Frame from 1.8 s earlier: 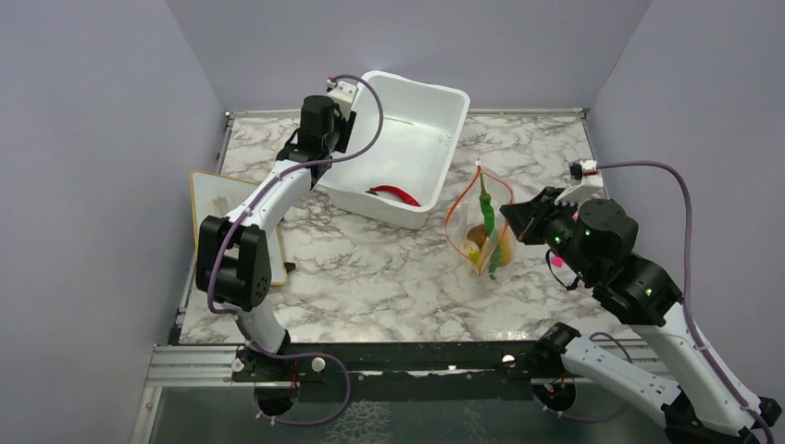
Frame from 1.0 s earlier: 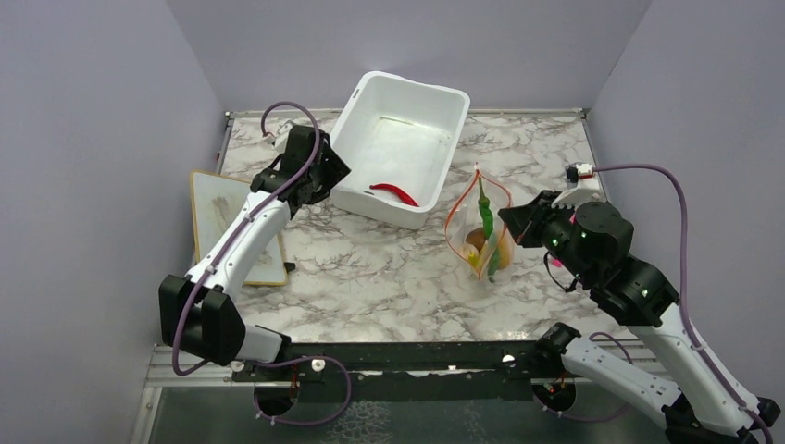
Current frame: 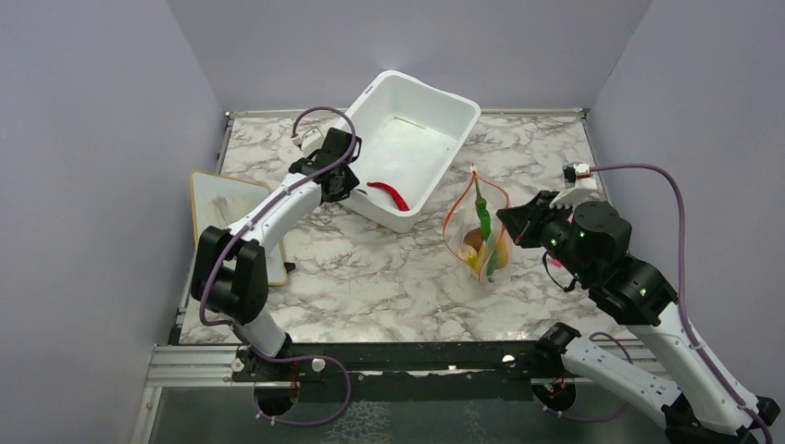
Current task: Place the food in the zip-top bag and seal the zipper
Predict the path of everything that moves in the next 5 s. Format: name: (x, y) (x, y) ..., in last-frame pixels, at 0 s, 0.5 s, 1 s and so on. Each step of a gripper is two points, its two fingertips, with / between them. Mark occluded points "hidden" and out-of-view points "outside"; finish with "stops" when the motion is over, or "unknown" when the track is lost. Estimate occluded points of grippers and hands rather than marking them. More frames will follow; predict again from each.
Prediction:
red chili pepper: (389, 193) (377, 186) (366, 180) stops
clear zip-top bag with orange zipper: (477, 228) (478, 240) (479, 250) (479, 252) (478, 254) (477, 253) (475, 252) (475, 245) (471, 240) stops
green chili pepper: (483, 221) (484, 234) (484, 247) (482, 247) (480, 247) (478, 247) (475, 247) (475, 239) (471, 233) stops
yellow banana: (483, 258) (486, 268) (488, 277) (487, 279) (486, 280) (484, 279) (483, 278) (484, 270) (481, 263) stops
brown potato: (475, 239) (475, 251) (476, 261) (475, 262) (473, 262) (472, 263) (469, 264) (469, 256) (466, 250) stops
robot's left gripper: (338, 190)/(348, 184) (312, 163)/(320, 162) (316, 139)/(322, 140) (313, 131)/(319, 131) (309, 128)/(315, 128) (311, 137)/(316, 137) (299, 133)/(320, 134) (307, 105)/(333, 105) (336, 140)/(360, 142) (325, 155)/(348, 158) (330, 166)/(345, 168)
robot's right gripper: (500, 210)/(501, 210) (507, 204)/(509, 204) (499, 230)/(501, 230) (495, 230)/(496, 230) (497, 232)/(498, 232) (495, 232)/(497, 232) (492, 232)/(494, 232) (489, 228)/(490, 228) (486, 212)/(487, 212) stops

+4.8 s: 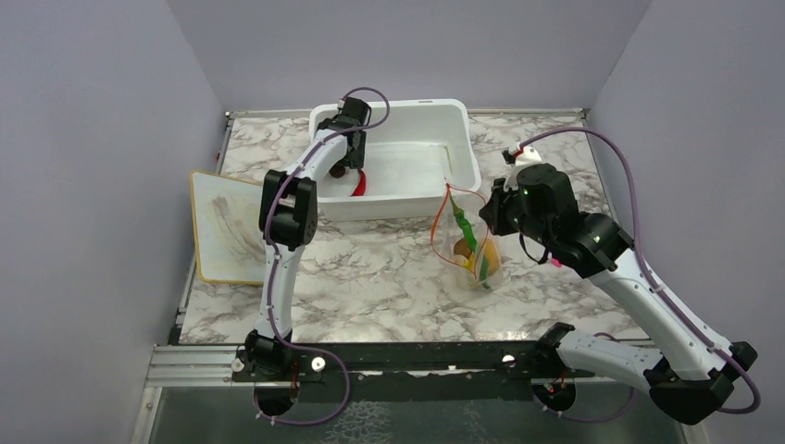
dark round fruit: (337, 168) (340, 166) (357, 163) (388, 160) (421, 189) (431, 223) (439, 253) (447, 255) (459, 256) (459, 248) (459, 246)
clear zip-top bag with orange zipper: (469, 238) (469, 239) (467, 240) (463, 243) (456, 242) (448, 238) (450, 238) (456, 239) (468, 239) (469, 231) (469, 229)
green chili pepper: (466, 231) (467, 231) (465, 235) (460, 240) (456, 240) (452, 242) (453, 240) (457, 238) (465, 237) (467, 231) (468, 229)
yellow banana: (480, 260) (480, 261) (478, 264) (474, 268) (470, 266) (460, 268) (464, 267) (471, 266) (485, 262) (487, 256) (488, 254)
brown potato: (464, 249) (464, 249) (462, 251) (457, 255) (453, 254) (444, 252) (446, 254) (449, 256) hidden hidden hidden
robot's left gripper: (326, 164)/(348, 166) (331, 166)/(346, 167) (338, 152)/(354, 151) (378, 153)/(393, 152) (422, 181)/(433, 183) (430, 216)/(439, 220) (430, 203)/(444, 210) (409, 170)/(429, 173) (373, 161)/(394, 155) (354, 171)/(370, 163) (351, 180)/(363, 175)
robot's right gripper: (482, 211)/(484, 210) (484, 211)/(485, 211) (482, 216)/(483, 216) (473, 218)/(475, 218) (469, 214)/(470, 214) (464, 209)/(465, 209) (465, 208)/(466, 209) (477, 216)/(478, 216) (483, 211)/(485, 211) (483, 199)/(485, 198) (485, 196)/(487, 196)

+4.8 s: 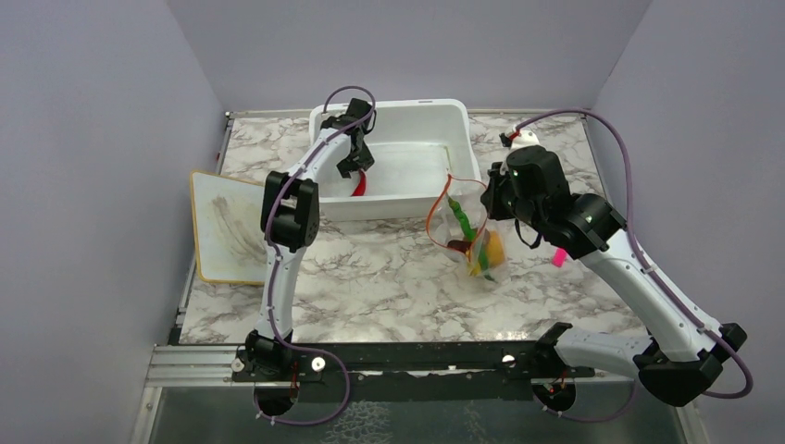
red chili pepper: (361, 183) (357, 182) (352, 181) (352, 179) (347, 172) (348, 142) (355, 147) (367, 151) (405, 184) (412, 206) (413, 222)
dark round fruit: (459, 247) (459, 246) (460, 245) (460, 245) (460, 245) (446, 241) (438, 259) (434, 272) (418, 261) (416, 255) (416, 255)
clear zip-top bag with orange zipper: (469, 229) (469, 229) (470, 229) (470, 229) (469, 229) (457, 225) (447, 239) (442, 250) (427, 242) (424, 237) (423, 235)
green chili pepper: (467, 229) (468, 229) (469, 228) (469, 228) (469, 228) (457, 222) (445, 237) (440, 247) (427, 240) stops
yellow banana: (487, 254) (488, 253) (489, 253) (489, 253) (489, 253) (472, 256) (459, 267) (453, 277) (437, 273) stops
robot's left gripper: (350, 176)/(362, 170) (354, 175)/(359, 172) (352, 162)/(355, 161) (351, 161)/(353, 159) (348, 148)/(351, 147) (352, 111)/(355, 109) (365, 105)/(368, 103) (367, 116)/(369, 115) (417, 154)/(418, 154) (422, 172)/(423, 172) (421, 188)/(422, 187)
robot's right gripper: (484, 196)/(485, 196) (487, 195)/(488, 195) (487, 195)/(488, 195) (487, 195)/(488, 195) (485, 194)/(487, 194) (470, 191)/(471, 191) (452, 212)/(454, 212) (457, 226)/(457, 227) (438, 215)/(439, 215) (438, 205)/(439, 206) (438, 203)/(438, 203)

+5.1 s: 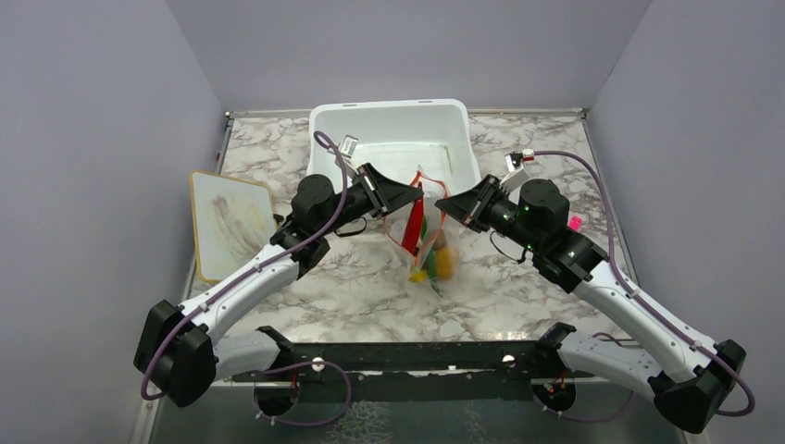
red chili pepper: (413, 226) (418, 233) (422, 238) (430, 262) (435, 291) (438, 298) (433, 303) (429, 303) (424, 296) (421, 282) (418, 268)
dark round fruit: (416, 255) (416, 256) (418, 263) (424, 285) (434, 311) (435, 319) (430, 328) (422, 330) (412, 323) (408, 314) (407, 302)
clear zip-top bag with orange zipper: (423, 234) (423, 234) (424, 242) (429, 263) (437, 293) (438, 300) (434, 303) (430, 302) (424, 301) (421, 294) (420, 284)
green chili pepper: (428, 245) (429, 247) (426, 251) (421, 263) (422, 289) (423, 297) (421, 303) (417, 303) (413, 298) (410, 285) (410, 272)
yellow banana: (433, 269) (433, 269) (434, 269) (439, 276) (442, 296) (445, 301) (440, 310) (432, 315) (419, 321) (413, 317) (412, 309)
brown potato: hidden hidden hidden (407, 258) (400, 277) (404, 285) (398, 294) (388, 299) (383, 292) (382, 280) (382, 269)
robot's left gripper: (421, 191)/(422, 190) (421, 206)/(427, 202) (410, 191)/(421, 192) (381, 192)/(394, 211) (384, 242)/(386, 270) (392, 267)/(387, 296) (394, 277)/(390, 294) (394, 285)/(394, 285) (396, 275)/(396, 275) (398, 260)/(398, 260) (399, 245)/(399, 245)
robot's right gripper: (437, 202)/(438, 202) (435, 203)/(436, 203) (435, 201)/(436, 202) (438, 233)/(438, 232) (450, 267)/(450, 265) (447, 272)/(447, 270) (443, 275)/(443, 273) (441, 278)/(441, 276) (440, 269)/(441, 259) (435, 253)/(438, 231) (421, 235)/(422, 215)

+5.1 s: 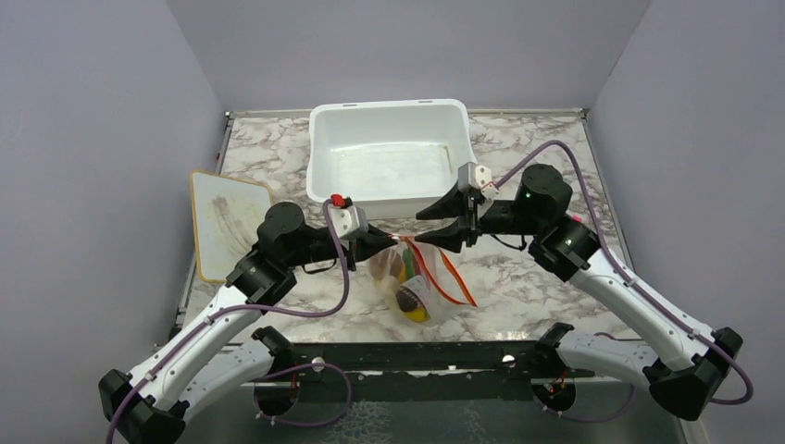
dark round fruit: (407, 299) (400, 287) (402, 286) (406, 287) (409, 290) (413, 293) (417, 298) (422, 301) (431, 293) (423, 282) (420, 270)
clear zip-top bag with orange zipper: (420, 281) (414, 271) (413, 270) (415, 271) (418, 274) (421, 277) (420, 282) (424, 283) (431, 276) (423, 265) (416, 251)
green chili pepper: (410, 269) (406, 261) (408, 259) (412, 260) (415, 263) (416, 266) (415, 270) (413, 269) (408, 262) (398, 252) (392, 243)
yellow banana: (412, 307) (405, 293) (407, 291) (411, 293) (414, 297) (416, 302) (422, 308) (429, 312) (440, 306) (432, 294) (431, 282)
robot's left gripper: (399, 240)/(399, 240) (400, 236)/(400, 237) (399, 235)/(399, 235) (399, 238)/(399, 238) (395, 240)/(395, 240) (389, 226)/(395, 262) (395, 240)/(397, 252) (394, 248)/(394, 248) (386, 236)/(386, 236) (369, 219)/(369, 219) (354, 205)/(354, 206)
robot's right gripper: (415, 237)/(415, 218) (394, 244)/(393, 229) (391, 231)/(392, 228) (403, 238)/(403, 235) (412, 242)/(412, 239) (407, 249)/(407, 246) (402, 254)/(402, 251) (403, 253)/(403, 250) (421, 254)/(421, 251) (442, 250)/(442, 247) (475, 241)/(477, 238)

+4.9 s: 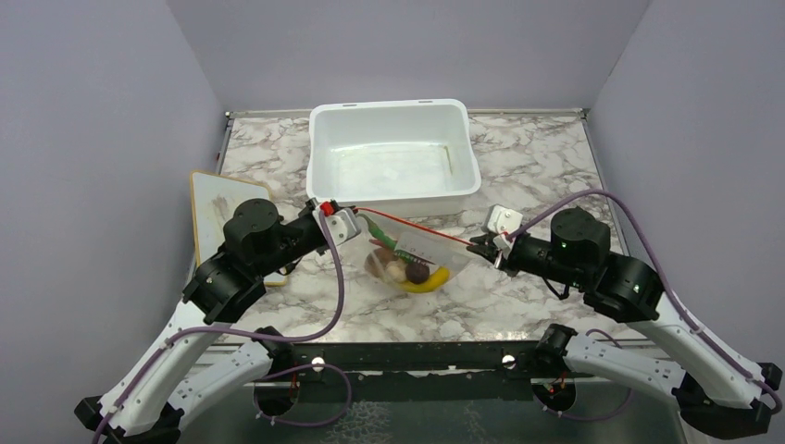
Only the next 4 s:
red chili pepper: (407, 255) (415, 259) (422, 280) (405, 304) (411, 296) (418, 287) (432, 277) stops
dark round fruit: (417, 271) (430, 274) (437, 294) (413, 320) (413, 310) (412, 301) (425, 287) (430, 283) (430, 283)
clear zip-top bag with orange zipper: (415, 251) (423, 255) (426, 275) (409, 299) (413, 284) (417, 269) (438, 260) (449, 262) (449, 262)
green chili pepper: (390, 243) (399, 245) (402, 260) (388, 278) (402, 274) (416, 269) (436, 263) (445, 266) (445, 266)
yellow banana: (428, 283) (441, 285) (453, 304) (423, 332) (420, 324) (417, 315) (421, 303) stops
brown potato: (380, 262) (393, 265) (404, 278) (386, 307) (391, 296) (395, 285) (404, 268) (410, 264) (410, 264)
robot's left gripper: (356, 207)/(356, 207) (356, 207)/(356, 207) (361, 230)/(361, 231) (366, 244)/(367, 245) (358, 229)/(370, 248) (357, 199)/(379, 227) (353, 196)/(377, 224) (347, 198)/(376, 228) (336, 192)/(372, 208)
robot's right gripper: (470, 242)/(471, 239) (487, 234)/(489, 231) (485, 274)/(485, 270) (444, 284)/(444, 281) (445, 268)/(447, 267) (464, 260)/(466, 259) (496, 264)/(498, 265) (498, 257)/(524, 273) (490, 213)/(528, 224)

